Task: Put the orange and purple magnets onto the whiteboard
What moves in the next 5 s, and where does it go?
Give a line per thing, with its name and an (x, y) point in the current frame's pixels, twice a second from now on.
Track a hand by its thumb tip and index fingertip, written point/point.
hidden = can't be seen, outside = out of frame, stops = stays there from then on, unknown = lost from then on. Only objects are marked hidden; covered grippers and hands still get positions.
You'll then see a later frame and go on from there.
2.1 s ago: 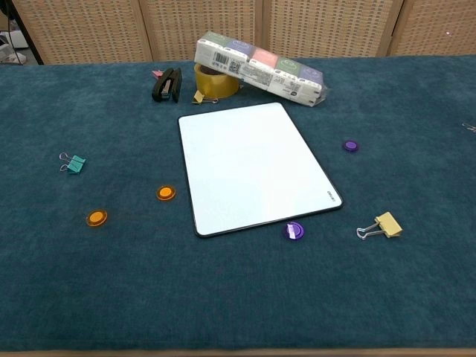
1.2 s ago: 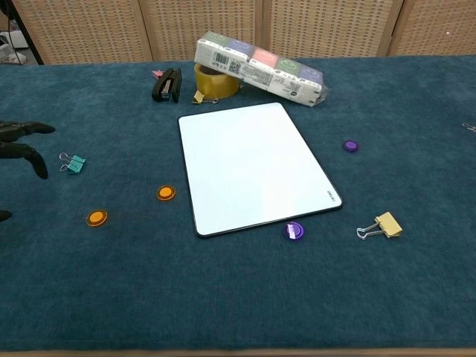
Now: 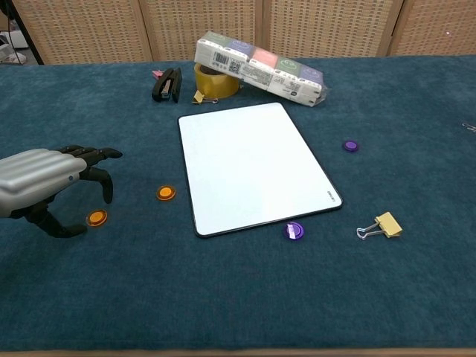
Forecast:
orange round magnet: (97, 218) (97, 217) (100, 210) (132, 200) (186, 192) (208, 197) stops
left robot hand: (85, 228)/(108, 202) (92, 229)/(109, 211) (96, 222)/(112, 205) (128, 211)/(144, 195) (182, 203)/(197, 187) (184, 200)/(208, 166) (161, 196)/(180, 167) (154, 197)/(169, 174) (160, 204)/(175, 181) (164, 203)/(177, 185) (164, 203)/(173, 185)

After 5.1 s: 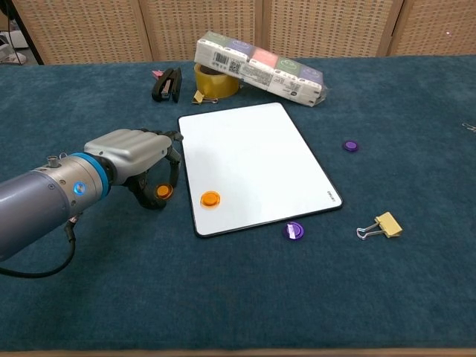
orange round magnet: (163, 191) (165, 185) (181, 171) (194, 174) (203, 176) stops
left robot hand: (164, 203)/(173, 185) (165, 196)/(174, 180) (183, 182)/(191, 166) (195, 184)/(204, 167) (205, 178)/(218, 155) (141, 158)/(163, 97) outside outside outside outside outside
right robot hand: outside outside outside outside outside outside outside outside (412, 147)/(383, 106) (369, 144)/(349, 116) (362, 149)/(347, 125)

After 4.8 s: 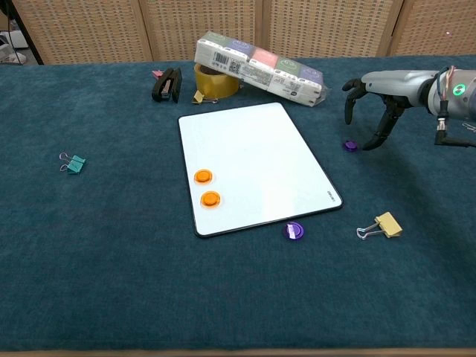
purple round magnet: (350, 146) (350, 146) (350, 146) (350, 146) (350, 146) (350, 146) (347, 142) (324, 147) (293, 163) (294, 166) (293, 167)
right robot hand: (364, 148)/(348, 123) (358, 150)/(346, 128) (357, 148)/(347, 131) (357, 152)/(348, 136) (357, 154)/(348, 139) (355, 154)/(346, 140) (350, 150)/(343, 137) (328, 156)/(319, 142) (298, 172)/(288, 156) (300, 169)/(287, 153) (311, 168)/(287, 150)

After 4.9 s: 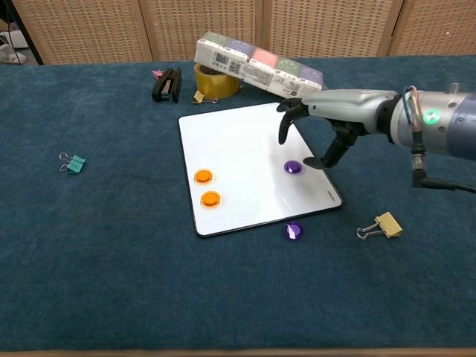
purple round magnet: (293, 231) (293, 231) (293, 231) (293, 231) (293, 231) (297, 233) (297, 234) (299, 236) (299, 230) (295, 181) (308, 178)
right robot hand: (305, 161)/(281, 142) (336, 208)/(312, 189) (326, 225)/(303, 206) (319, 235)/(295, 216) (316, 238)/(292, 218) (312, 243)/(289, 225) (307, 247)/(284, 226) (305, 245)/(288, 228) (306, 240)/(288, 223) (300, 190)/(285, 173) (311, 186)/(299, 171)

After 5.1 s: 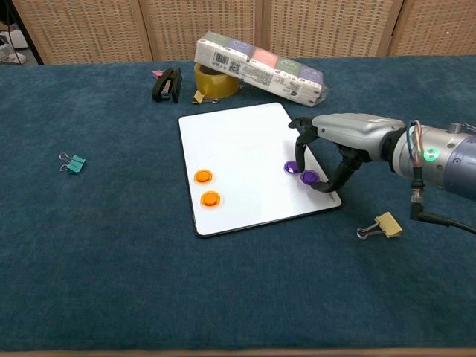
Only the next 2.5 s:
purple round magnet: (310, 178) (312, 183) (311, 186) stops
right robot hand: (312, 185)/(300, 170) (315, 191)/(304, 176) (315, 194)/(303, 179) (314, 188)/(292, 162) (373, 170)/(343, 115) (462, 160)/(423, 65)

